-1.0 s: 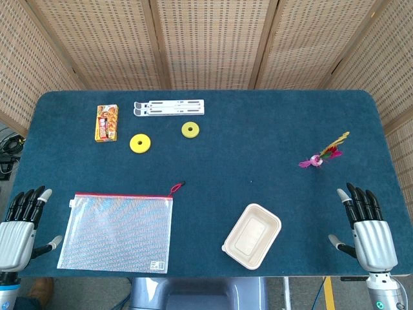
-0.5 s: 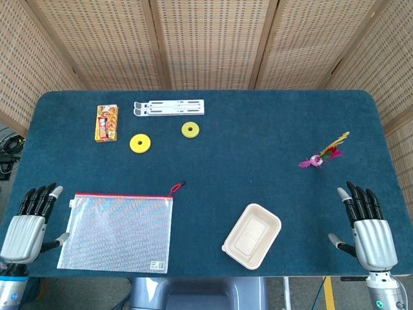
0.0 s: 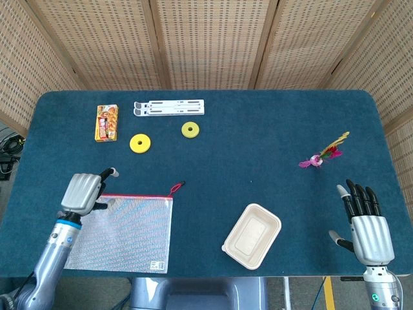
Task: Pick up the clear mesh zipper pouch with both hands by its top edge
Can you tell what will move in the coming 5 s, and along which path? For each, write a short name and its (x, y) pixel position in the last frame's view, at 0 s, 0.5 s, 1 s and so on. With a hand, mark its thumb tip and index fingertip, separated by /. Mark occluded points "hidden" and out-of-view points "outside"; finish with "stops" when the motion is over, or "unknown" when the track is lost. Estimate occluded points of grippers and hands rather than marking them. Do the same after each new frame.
clear mesh zipper pouch: (118, 232) (118, 232) (118, 232) (118, 232) (118, 232) (119, 232) (130, 225) (158, 204) (172, 202) (175, 201) (177, 201)
left robot hand: (114, 201)/(117, 175) (155, 188)/(158, 176) (168, 188)/(171, 179) (177, 189)/(179, 183) (178, 190)/(180, 186) (177, 190)/(179, 186) (182, 182)/(184, 179) (192, 162)/(193, 159) (207, 161)/(208, 158) (209, 160)/(210, 156) (212, 161)/(212, 158)
right robot hand: (330, 232)/(338, 186) (334, 229)/(341, 184) (335, 228)/(343, 183) (337, 227)/(346, 181) (336, 227)/(345, 181) (334, 227)/(342, 181) (321, 221)/(324, 176) (287, 205)/(283, 159) (234, 191)/(231, 157) (210, 186)/(213, 158) (204, 182)/(211, 161)

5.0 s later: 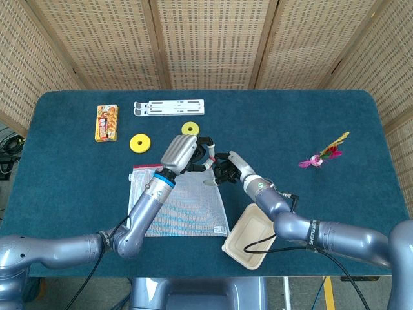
clear mesh zipper pouch: (177, 201) (177, 200) (180, 195) (186, 191) (194, 184) (200, 173) (205, 166) (207, 165) (208, 178) stops
left robot hand: (212, 161)/(212, 158) (211, 161)/(211, 158) (206, 159)/(207, 156) (189, 155)/(190, 151) (173, 152)/(174, 148) (153, 147)/(154, 144) (133, 146)/(133, 142) (129, 146)/(129, 143) (129, 157)/(122, 110) (101, 173)/(93, 124) (65, 212)/(52, 165)
right robot hand: (204, 182)/(211, 161) (205, 178)/(210, 164) (206, 172)/(210, 163) (208, 165)/(212, 158) (213, 155)/(218, 149) (226, 143)/(232, 136) (242, 137)/(249, 130) (248, 138)/(255, 131) (253, 154)/(269, 115) (284, 177)/(293, 128) (321, 207)/(323, 160)

